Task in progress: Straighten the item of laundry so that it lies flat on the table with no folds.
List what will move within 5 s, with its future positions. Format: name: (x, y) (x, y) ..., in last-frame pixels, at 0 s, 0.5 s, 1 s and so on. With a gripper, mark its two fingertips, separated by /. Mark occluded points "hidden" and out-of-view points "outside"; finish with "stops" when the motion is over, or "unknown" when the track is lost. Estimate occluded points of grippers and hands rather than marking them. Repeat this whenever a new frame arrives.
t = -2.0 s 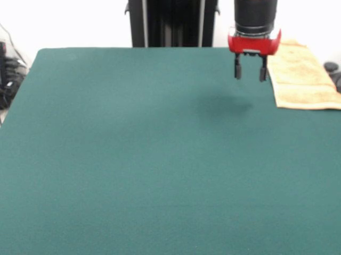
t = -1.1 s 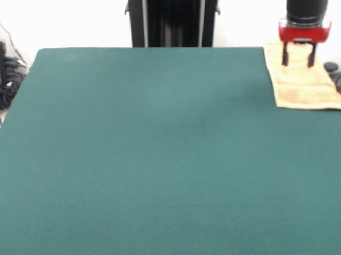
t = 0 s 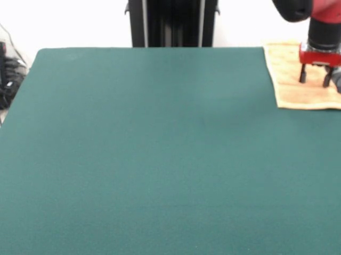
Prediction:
orange towel: (303, 78) (304, 78) (304, 79) (307, 87) (309, 100) (308, 109) (305, 118) (300, 125) stops
red robot gripper: (302, 82)/(326, 87) (304, 82)/(326, 88) (305, 88)/(327, 90) (305, 101)/(327, 102) (302, 119)/(327, 120) (298, 131)/(325, 131) (284, 141)/(312, 140) (268, 143)/(296, 141) (267, 143)/(294, 140) (266, 142)/(293, 139) (264, 140)/(290, 137)

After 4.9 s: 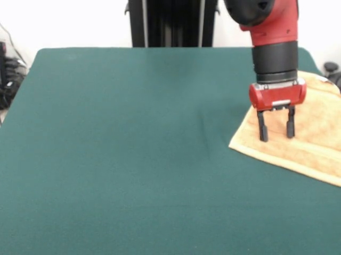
red robot gripper: (264, 141)/(291, 137) (264, 139)/(289, 135) (265, 137)/(288, 133) (264, 137)/(288, 133) (263, 134)/(287, 131) (262, 134)/(286, 131) (261, 134)/(286, 132) (261, 134)/(285, 131) (255, 129)/(279, 128) (239, 119)/(260, 122) (212, 112)/(234, 116)

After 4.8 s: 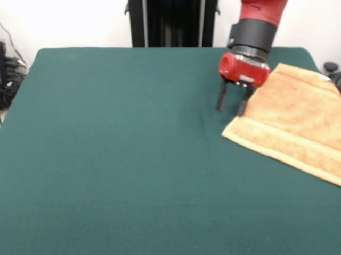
red robot gripper: (219, 110)/(240, 116) (202, 114)/(225, 116) (190, 117)/(214, 119) (189, 119)/(213, 124) (191, 119)/(214, 126) (193, 119)/(215, 127) (194, 118)/(217, 126) (206, 115)/(228, 124) (246, 97)/(269, 105) (281, 82)/(305, 88) (295, 80)/(318, 86)

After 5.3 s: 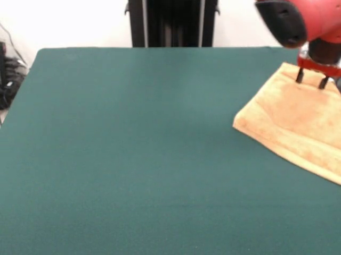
orange towel: (299, 117) (299, 117) (299, 117) (299, 117) (299, 117) (299, 117) (299, 117) (299, 117) (299, 117) (299, 117) (298, 124)
red robot gripper: (298, 82)/(321, 89) (300, 81)/(321, 89) (302, 80)/(321, 89) (302, 80)/(321, 90) (301, 80)/(321, 90) (301, 80)/(321, 90) (300, 80)/(320, 90) (300, 81)/(320, 90) (302, 81)/(321, 90) (306, 81)/(321, 90) (299, 97)/(322, 98)

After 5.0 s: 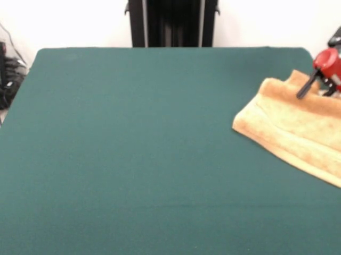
orange towel: (298, 124) (294, 143) (286, 171) (272, 188) (273, 188) (274, 187) (276, 185) (275, 185) (272, 188) stops
red robot gripper: (299, 97)/(322, 98) (283, 115)/(308, 115) (261, 137)/(293, 142) (257, 146)/(284, 151) (256, 146)/(287, 151) (257, 144)/(290, 148) (263, 139)/(293, 145) (262, 137)/(291, 143) (256, 144)/(286, 151) (254, 147)/(283, 154) (254, 147)/(283, 155)

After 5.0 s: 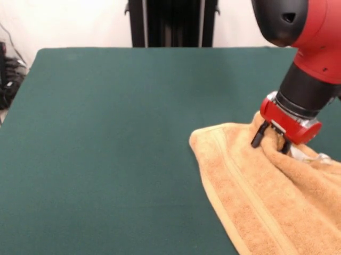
orange towel: (270, 189) (268, 190) (264, 189) (263, 188) (262, 188) (260, 184) (261, 180) (270, 173) (273, 171) stops
red robot gripper: (254, 147)/(283, 155) (255, 148)/(277, 156) (258, 142)/(275, 158) (259, 140)/(275, 159) (260, 139)/(276, 159) (262, 136)/(281, 159) (266, 133)/(285, 157) (281, 130)/(300, 151) (285, 132)/(311, 148) (285, 135)/(312, 147) (285, 137)/(312, 148)

